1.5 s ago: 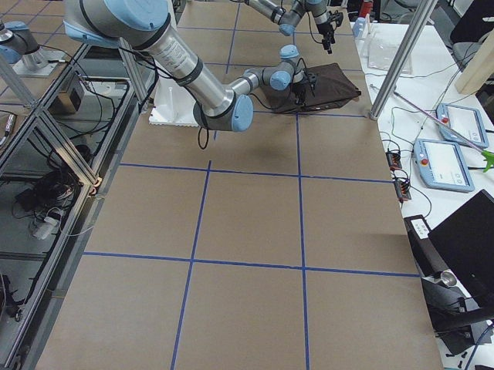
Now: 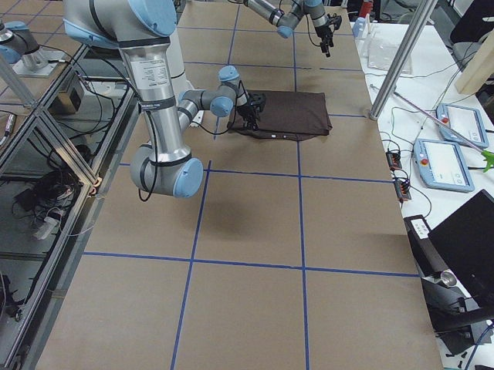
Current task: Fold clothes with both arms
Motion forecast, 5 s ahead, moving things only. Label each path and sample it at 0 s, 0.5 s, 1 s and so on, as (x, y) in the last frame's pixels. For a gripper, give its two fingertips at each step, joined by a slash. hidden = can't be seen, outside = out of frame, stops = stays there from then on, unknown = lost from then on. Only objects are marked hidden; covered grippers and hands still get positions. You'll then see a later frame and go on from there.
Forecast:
robot's left gripper: (332, 49)/(328, 58) (331, 49)/(328, 58) (331, 49)/(328, 58) (331, 49)/(328, 58) (330, 49)/(327, 58) (330, 49)/(327, 58) (330, 50)/(326, 60) (329, 51)/(325, 60) (320, 56)/(317, 64) (281, 67)/(280, 71) (250, 84)/(252, 85)
robot's right gripper: (256, 130)/(256, 130) (249, 119)/(248, 130) (235, 114)/(237, 125) (233, 120)/(234, 123) (232, 121)/(233, 124) (233, 122)/(233, 122) (231, 128)/(231, 128) (229, 132)/(229, 132) (235, 114)/(234, 125) (245, 107)/(242, 122) (247, 107)/(244, 122)

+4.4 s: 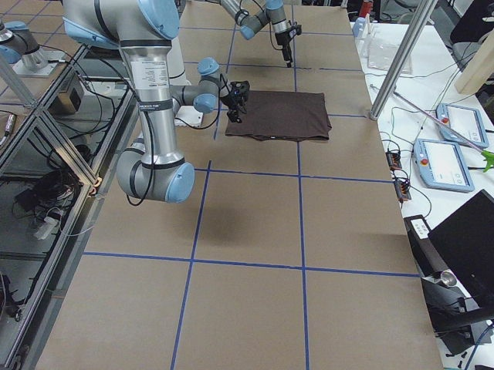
robot's left gripper: (292, 64)/(290, 68) (257, 80)/(258, 82) (240, 90)/(241, 91) (238, 91)/(240, 92) (237, 91)/(238, 93) stops
robot's right gripper: (243, 107)/(241, 123) (247, 107)/(244, 122) (248, 107)/(244, 123) (248, 107)/(244, 123) (248, 108)/(244, 123) (248, 108)/(244, 124) (248, 108)/(244, 124) (248, 109)/(244, 125) (249, 108)/(242, 122) (243, 113)/(236, 124) (238, 120)/(231, 130)

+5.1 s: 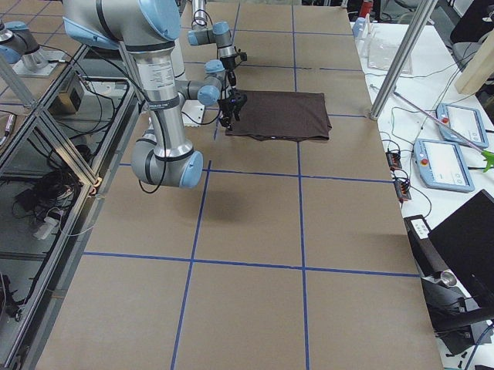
dark brown shirt: (279, 116) (279, 116) (279, 116) (280, 115) (280, 115) (276, 112) (264, 107) (256, 105) (262, 107) (267, 108) (268, 110)
robot's left gripper: (235, 94)/(235, 94) (235, 94)/(235, 94) (235, 94)/(235, 94) (235, 94)/(235, 94) (234, 94)/(234, 94) (234, 90)/(234, 90) (226, 65)/(226, 65) (227, 61)/(227, 61) (256, 66)/(256, 66) (273, 73)/(273, 73) (281, 84)/(281, 84)
robot's right gripper: (238, 121)/(231, 130) (238, 123)/(232, 131) (239, 123)/(232, 130) (239, 122)/(233, 129) (239, 124)/(237, 126) (238, 118)/(238, 119) (226, 99)/(226, 100) (225, 97)/(225, 98) (251, 100)/(250, 101) (268, 107)/(268, 108) (276, 114)/(275, 114)

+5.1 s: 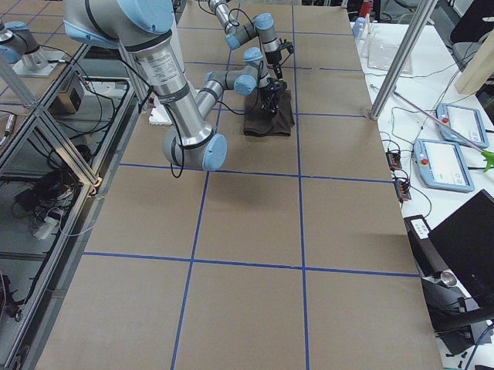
robot's left gripper: (281, 85)/(281, 85) (282, 88)/(282, 88) (282, 88)/(282, 88) (282, 84)/(283, 89) (283, 80)/(283, 87) (283, 80)/(283, 87) (283, 80)/(283, 87) (283, 82)/(283, 90) (286, 87)/(286, 96) (296, 79)/(296, 88) (305, 66)/(304, 76)
robot's right gripper: (276, 114)/(276, 115) (278, 117)/(278, 117) (281, 119)/(281, 120) (284, 109)/(279, 117) (278, 103)/(272, 115) (282, 114)/(279, 126) (294, 127)/(292, 138) (309, 126)/(307, 137) (312, 120)/(310, 133) stops

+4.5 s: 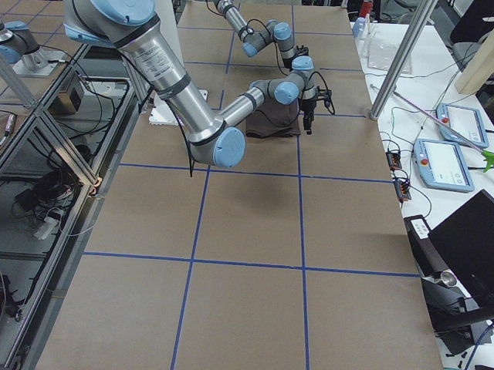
robot's left gripper: (296, 78)/(296, 88) (305, 66)/(304, 76) (301, 44)/(297, 52) (292, 5)/(286, 13) outside outside outside outside stops
robot's right gripper: (311, 122)/(309, 134) (311, 121)/(309, 134) (313, 130)/(314, 145) (303, 163)/(309, 182) (269, 214)/(269, 238) (246, 229)/(241, 255) (243, 229)/(238, 256) (244, 229)/(238, 256) (243, 232)/(237, 259) (246, 249)/(242, 276) (249, 250)/(246, 278)

